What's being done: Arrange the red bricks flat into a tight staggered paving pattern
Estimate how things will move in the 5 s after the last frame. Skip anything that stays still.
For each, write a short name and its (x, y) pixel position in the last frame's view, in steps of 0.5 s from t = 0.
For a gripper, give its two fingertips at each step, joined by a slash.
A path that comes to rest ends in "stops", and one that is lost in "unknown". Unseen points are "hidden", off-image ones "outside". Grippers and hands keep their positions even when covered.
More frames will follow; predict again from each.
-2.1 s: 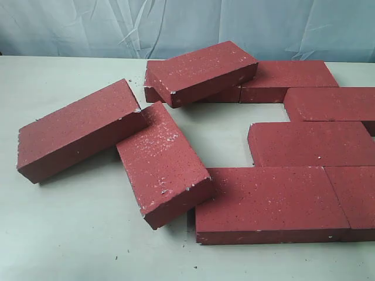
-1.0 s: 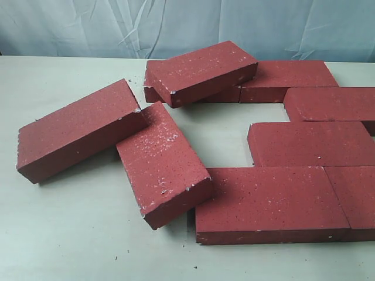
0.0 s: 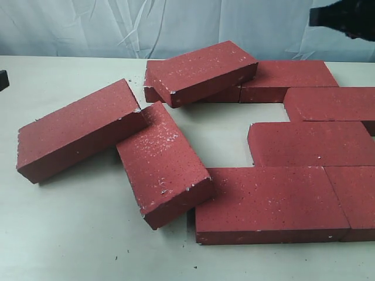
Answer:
speckled red brick: (165, 165) (165, 165) (165, 165) (165, 165) (165, 165) (169, 165) (173, 164) (174, 164) (174, 160) stops
red brick: (81, 131) (81, 131) (81, 131) (81, 131) (81, 131) (79, 132) (77, 133) (67, 141) (67, 143) (67, 143) (66, 140)
robot's left gripper: outside (19, 75)/(19, 75) (70, 109)/(70, 109) (24, 20)/(24, 20) outside (96, 177)/(96, 177) (131, 193)/(131, 193) (169, 205)/(170, 205) (167, 148)/(167, 148) (86, 153)/(87, 153) (97, 164)/(97, 164)
robot's right gripper: (340, 17)/(340, 17) (240, 99)/(240, 99) (233, 111)/(233, 111) (228, 109)/(228, 109) (227, 108)/(227, 108) (212, 118)/(212, 118) (198, 126)/(198, 126) (204, 116)/(204, 116) (242, 97)/(242, 97) (256, 128)/(256, 128) (253, 138)/(253, 138)

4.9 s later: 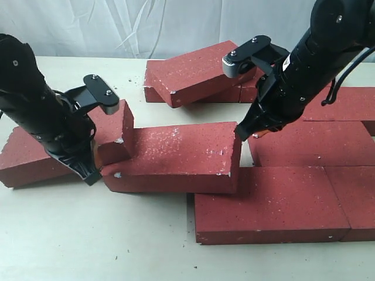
speckled red brick: (174, 158) (173, 157) (172, 154) (146, 132) (148, 140) (148, 140) (148, 139) (149, 138) (161, 135) (171, 129) (175, 126)
red brick: (67, 143) (63, 129) (64, 125) (52, 119) stops
robot's left gripper: (97, 168)/(97, 168) (97, 133)/(97, 133) (101, 121)/(101, 122) (88, 109)/(88, 109) (85, 131)/(85, 131) (90, 135)/(90, 135) (78, 126)/(78, 126) (84, 136)/(84, 137) (102, 130)/(103, 130) (111, 122)/(112, 122) (116, 137)/(116, 137)
robot's right gripper: (253, 133)/(253, 133) (256, 155)/(256, 155) (246, 147)/(246, 147) (240, 124)/(240, 124) (235, 122)/(235, 122) (164, 163)/(164, 163) (155, 179)/(155, 179) (175, 172)/(175, 172) (182, 164)/(182, 164) (194, 148)/(194, 148) (205, 153)/(205, 153)

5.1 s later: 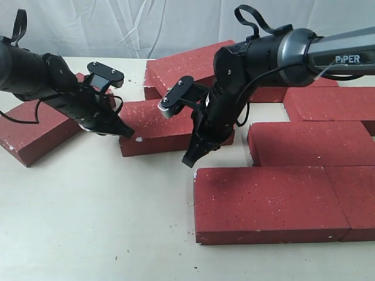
speckled red brick: (176, 126) (186, 121) (190, 122) (190, 122) (193, 116) (193, 116) (195, 116) (195, 115) (193, 116) stops
robot's left gripper: (120, 132)/(120, 133) (132, 113)/(133, 113) (135, 115)/(135, 115) (131, 121)/(131, 121) (138, 118)/(139, 118) (123, 118)/(123, 118) (141, 125)/(142, 125) (142, 125)/(142, 125) (140, 130)/(140, 130) (128, 126)/(128, 126) (132, 123)/(132, 123)
robot's right gripper: (201, 153)/(201, 153) (179, 155)/(179, 155) (188, 160)/(188, 160) (189, 147)/(189, 147) (187, 137)/(187, 137) (202, 142)/(202, 142) (213, 139)/(213, 139) (213, 133)/(213, 133) (226, 145)/(226, 145) (225, 134)/(225, 134) (232, 141)/(232, 141)

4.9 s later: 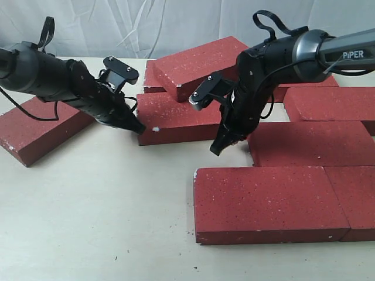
speckled red brick: (192, 117) (195, 117) (200, 116) (204, 116) (204, 116) (207, 115) (218, 114) (227, 113) (233, 112) (238, 112) (244, 112)
red brick: (205, 68) (207, 68) (209, 68) (210, 68) (210, 68) (211, 68) (214, 68) (217, 67) (218, 67) (220, 67) (222, 68)
robot's left gripper: (131, 122)/(131, 122) (140, 116)/(141, 117) (148, 116)/(148, 116) (147, 116)/(147, 116) (134, 116)/(134, 116) (150, 113)/(150, 113) (165, 108)/(166, 108) (174, 106)/(174, 107) (154, 118)/(154, 118) (183, 117)/(184, 117) (193, 123)/(193, 123)
robot's right gripper: (231, 142)/(231, 142) (233, 137)/(233, 137) (231, 135)/(231, 135) (231, 135)/(231, 135) (242, 126)/(242, 126) (280, 105)/(280, 105) (278, 104)/(278, 104) (278, 103)/(278, 103) (281, 104)/(281, 104) (288, 103)/(288, 103) (307, 98)/(307, 98)

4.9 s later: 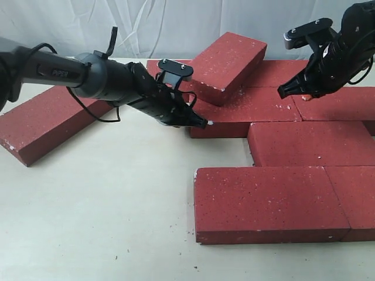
red brick: (222, 68) (222, 68) (222, 68) (222, 68) (222, 68) (221, 69) (218, 70) (214, 66) (206, 51) (197, 53) (182, 78)
robot's left gripper: (191, 123)/(192, 123) (177, 128)/(177, 128) (167, 101)/(167, 101) (181, 99)/(181, 99) (186, 98)/(186, 98) (189, 97)/(190, 97) (178, 96)/(178, 96) (176, 92)/(176, 92) (167, 66)/(167, 66) (143, 80)/(143, 80) (122, 80)/(122, 80)
robot's right gripper: (307, 99)/(307, 99) (303, 97)/(303, 97) (288, 35)/(288, 35) (271, 16)/(271, 16) (268, 39)/(268, 39) (259, 45)/(259, 45) (264, 41)/(264, 41) (258, 48)/(258, 48) (260, 27)/(260, 27) (242, 27)/(242, 27) (249, 70)/(249, 70)

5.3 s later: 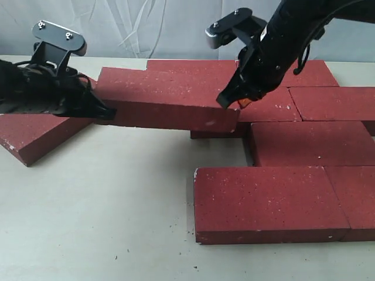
red brick: (167, 100) (131, 124) (105, 145) (108, 161) (109, 164) (108, 164) (107, 162) (110, 161) (115, 161) (119, 160) (126, 158)
robot's left gripper: (105, 100)/(105, 100) (71, 127)/(71, 127) (38, 144)/(38, 144) (37, 143)/(38, 143) (29, 151)/(29, 152) (42, 166)/(42, 166) (42, 160)/(42, 161) (34, 161)/(34, 161) (44, 158)/(44, 158) (52, 154)/(53, 154) (66, 151)/(66, 151)
robot's right gripper: (233, 105)/(233, 105) (200, 131)/(200, 131) (174, 146)/(174, 146) (186, 139)/(186, 139) (211, 123)/(211, 123) (203, 131)/(203, 131) (186, 145)/(186, 145) (185, 151)/(185, 151) (183, 154)/(183, 154) (182, 161)/(182, 161) (200, 157)/(200, 157)

